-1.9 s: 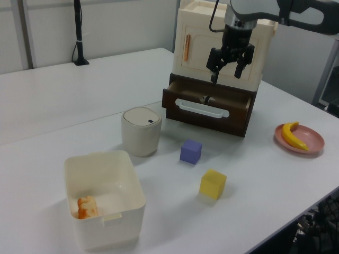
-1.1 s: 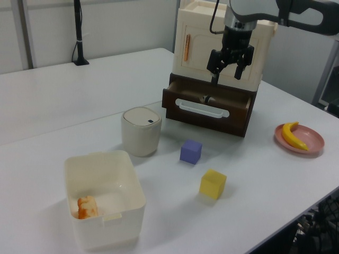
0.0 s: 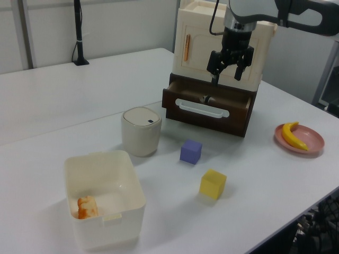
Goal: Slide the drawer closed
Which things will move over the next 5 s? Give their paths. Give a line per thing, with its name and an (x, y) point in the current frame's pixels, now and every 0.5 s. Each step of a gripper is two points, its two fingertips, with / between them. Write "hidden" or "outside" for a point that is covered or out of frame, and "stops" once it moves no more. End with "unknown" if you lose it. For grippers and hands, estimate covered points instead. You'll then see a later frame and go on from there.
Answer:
gripper: (237, 79)/(215, 84) (236, 80)/(215, 85) (237, 80)/(216, 85) (238, 83)/(218, 89) (238, 95)/(218, 103) (232, 96)/(217, 107) (226, 98)/(213, 113) (222, 98)/(212, 113) (220, 104)/(214, 113) (215, 110)/(215, 110) (202, 118)/(202, 118)

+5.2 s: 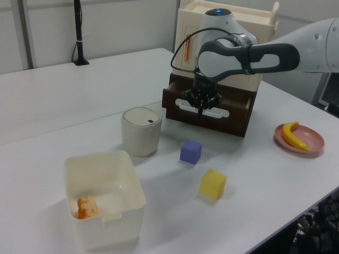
brown drawer with white handle: (207, 104) (207, 104) (207, 104) (207, 104) (208, 102) (210, 99) (211, 96) stops
gripper: (200, 116)/(200, 116) (204, 113)/(204, 113) (205, 116)/(205, 116) (207, 117)/(207, 117) (211, 116)/(211, 116) (215, 110)/(215, 110) (223, 108)/(223, 108) (228, 107)/(228, 107) (228, 107)/(228, 107) (219, 109)/(218, 109) (209, 114)/(207, 114)

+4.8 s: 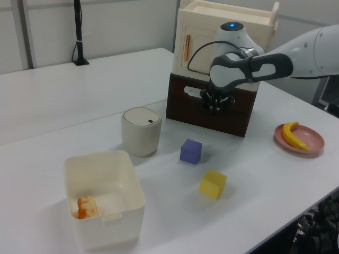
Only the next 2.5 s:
gripper: (215, 112)/(214, 112) (205, 111)/(195, 111) (208, 111)/(185, 120) (212, 97)/(195, 109) (220, 81)/(202, 91) (220, 81)/(202, 91)

